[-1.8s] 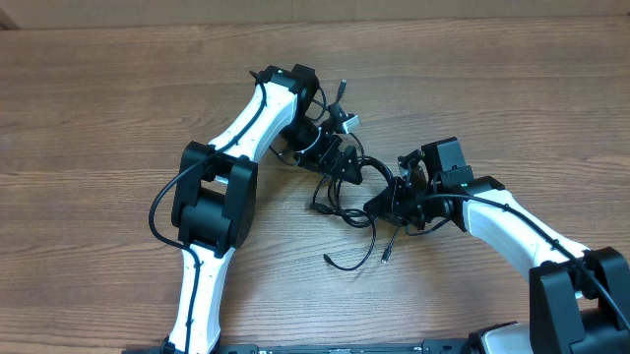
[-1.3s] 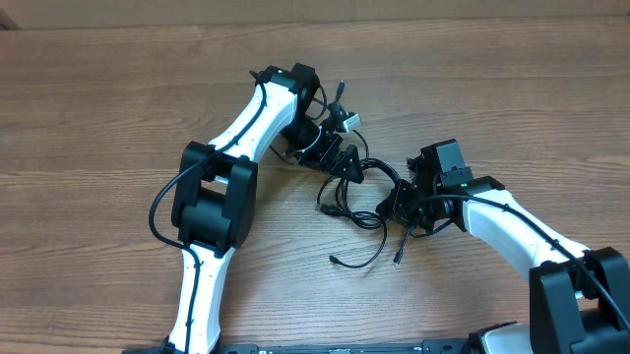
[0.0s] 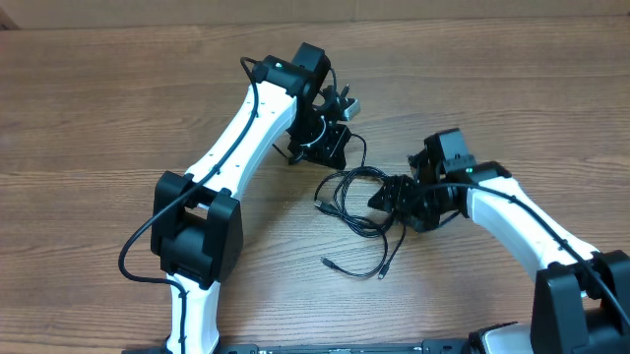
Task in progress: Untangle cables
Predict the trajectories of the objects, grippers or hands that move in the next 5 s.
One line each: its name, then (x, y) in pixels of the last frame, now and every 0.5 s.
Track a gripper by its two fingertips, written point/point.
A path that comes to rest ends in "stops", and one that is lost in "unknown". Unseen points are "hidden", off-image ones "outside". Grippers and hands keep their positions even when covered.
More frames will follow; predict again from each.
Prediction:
robot's left gripper: (344, 167)/(344, 167) (342, 165)/(350, 167) (331, 158)/(348, 162) (335, 173)/(351, 176) (333, 175)/(351, 179) (315, 178)/(335, 181) (310, 176)/(327, 180) (328, 173)/(340, 177) (334, 182)/(335, 182) (338, 182)/(338, 182) (351, 177)/(351, 177)
robot's right gripper: (373, 205)/(395, 216) (385, 224)/(391, 227) (379, 269)/(388, 273) (375, 264)/(375, 264) (369, 234)/(369, 234) (356, 212)/(369, 215) (354, 191)/(366, 195) (353, 185)/(366, 189) (357, 187)/(371, 192) (352, 187)/(374, 196) (349, 189)/(371, 198)

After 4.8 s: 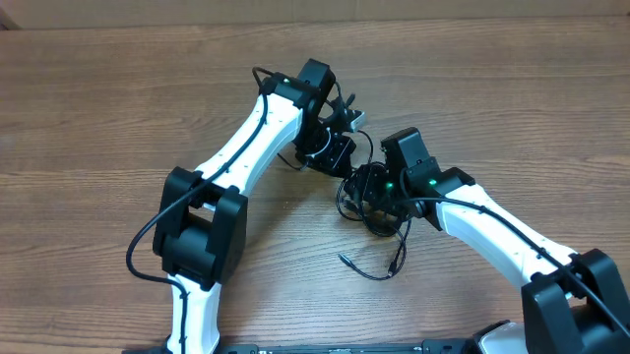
tangled black cables: (370, 196) (377, 202) (392, 210) (393, 210) (392, 210) (385, 208) (384, 198) (385, 199) (386, 200) (382, 195) (378, 189)
robot's left gripper: (351, 175)/(351, 175) (328, 183)/(328, 183) (298, 177)/(312, 182) (307, 187)/(325, 190) (315, 196)/(332, 198) (305, 199)/(324, 199) (331, 189)/(348, 186) (346, 193)/(352, 193) (297, 200)/(312, 201) (321, 197)/(347, 196) (338, 195)/(345, 194)
robot's right gripper: (348, 188)/(371, 197) (358, 195)/(378, 203) (378, 196)/(382, 198) (374, 199)/(391, 207) (366, 204)/(382, 210) (363, 198)/(363, 198) (366, 183)/(366, 183) (362, 176)/(362, 176) (371, 189)/(371, 189) (368, 183)/(368, 183) (362, 171)/(362, 171)

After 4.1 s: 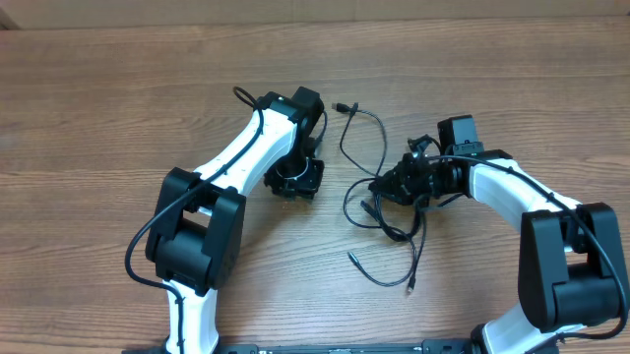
tangled black cables: (386, 200) (381, 194) (377, 188) (362, 188) (347, 192) (364, 194) (382, 195) (380, 197) (385, 198) stops
robot's left gripper: (292, 198)/(308, 200) (327, 196)/(352, 194) (333, 194)/(338, 194) (284, 193)/(293, 194) (242, 187)/(253, 187) (229, 190)/(242, 187) (262, 182)/(278, 175) (296, 184)/(311, 181) (292, 191)/(311, 189) (286, 191)/(311, 187) (285, 187)/(313, 183)
robot's right gripper: (373, 190)/(373, 190) (366, 180)/(366, 180) (361, 171)/(361, 171) (361, 172)/(361, 172) (363, 179)/(363, 179) (383, 197)/(383, 197) (393, 199)/(405, 207) (399, 190)/(441, 207) (455, 194)/(501, 216) (451, 189)/(492, 215) (442, 177)/(478, 201)

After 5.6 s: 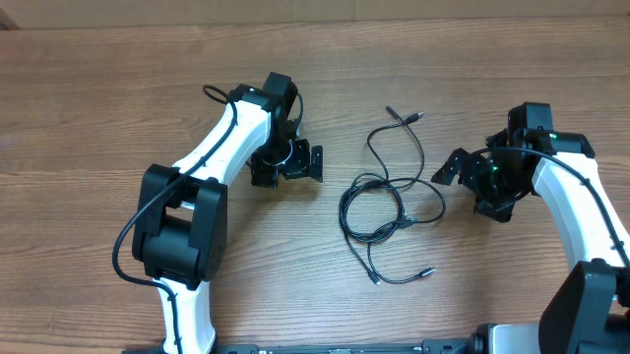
robot's right gripper: (435, 180)/(472, 206) (436, 169)/(472, 194) (452, 165)/(486, 194) (457, 166)/(492, 194) stops

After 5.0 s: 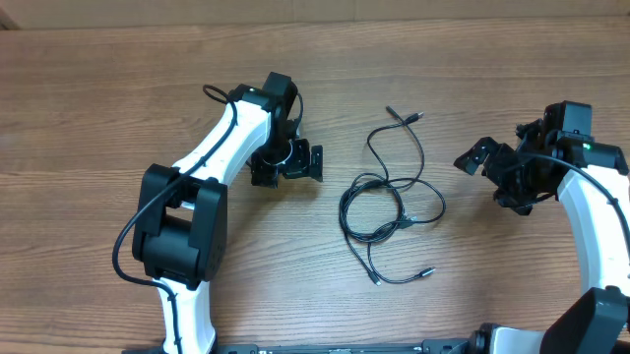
robot's left gripper: (278, 186)/(321, 179) (278, 185)/(321, 179) (278, 185)/(321, 179) (278, 185)/(321, 179) (278, 185)/(321, 179) (278, 185)/(321, 179) (278, 185)/(321, 179) (278, 185)/(321, 179) (278, 185)/(321, 179) (279, 185)/(321, 178) (315, 174)/(316, 174)
robot's right gripper: (458, 164)/(493, 192) (458, 164)/(493, 192) (458, 164)/(493, 192) (458, 164)/(493, 192) (458, 164)/(493, 192) (458, 164)/(493, 192) (458, 164)/(493, 192) (461, 165)/(497, 192) (461, 165)/(498, 192) (461, 158)/(497, 186) (472, 184)/(475, 186)

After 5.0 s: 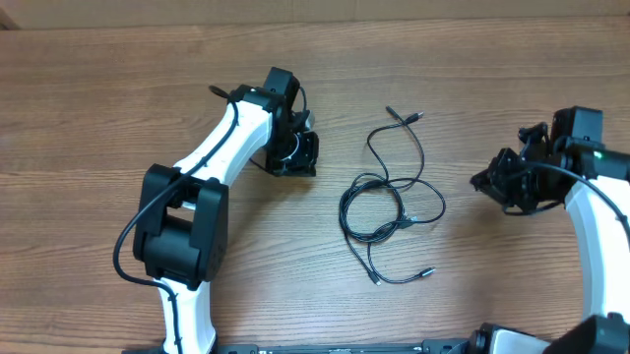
tangled black cables: (386, 199) (386, 199) (386, 199) (386, 199) (384, 198) (383, 197) (382, 197) (382, 196) (379, 194) (375, 192) (374, 192)
robot's left gripper: (315, 174)/(316, 174) (323, 190)/(347, 189) (321, 204)/(345, 204) (322, 205)/(347, 205) (332, 211)/(349, 212) (325, 211)/(346, 213) (323, 211)/(348, 213) (322, 212)/(348, 214) (319, 213)/(344, 215) (312, 215)/(341, 217) (309, 213)/(337, 214)
robot's right gripper: (472, 184)/(475, 186) (428, 214)/(441, 223) (411, 214)/(426, 228) (404, 214)/(422, 234) (407, 213)/(407, 213) (388, 194)/(402, 209) (407, 205)/(421, 226) (416, 210)/(420, 216) (407, 200)/(407, 200) (407, 130)/(407, 130) (433, 160)/(437, 170)

